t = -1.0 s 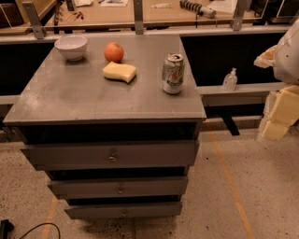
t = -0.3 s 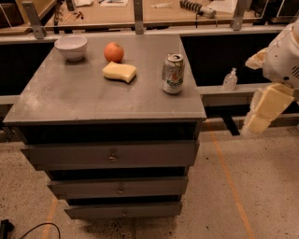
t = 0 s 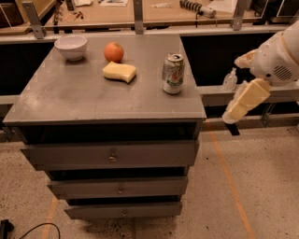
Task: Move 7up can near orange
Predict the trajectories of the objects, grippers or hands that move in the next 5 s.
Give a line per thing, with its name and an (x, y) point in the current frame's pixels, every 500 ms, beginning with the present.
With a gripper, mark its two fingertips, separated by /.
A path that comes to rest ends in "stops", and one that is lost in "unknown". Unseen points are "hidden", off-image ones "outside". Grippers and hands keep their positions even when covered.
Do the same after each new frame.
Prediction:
silver 7up can: (173, 74) (173, 74) (173, 74) (173, 74) (173, 74) (167, 69) (159, 56) (151, 44) (143, 41) (136, 47) (132, 49)
robot gripper with yellow fingers: (227, 119)/(237, 62) (208, 106)/(222, 62) (196, 99)/(211, 60) (180, 92)/(194, 59) (164, 84)/(177, 57) (157, 75)/(165, 57) (150, 60)/(159, 45) (142, 47)/(150, 33) (133, 44)/(141, 31) (126, 49)/(134, 38) (121, 51)/(130, 40)

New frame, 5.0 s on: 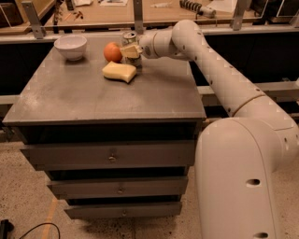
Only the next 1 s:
robot gripper with yellow fingers: (121, 51)/(130, 40) (120, 53)/(130, 39) (121, 58)/(132, 37)

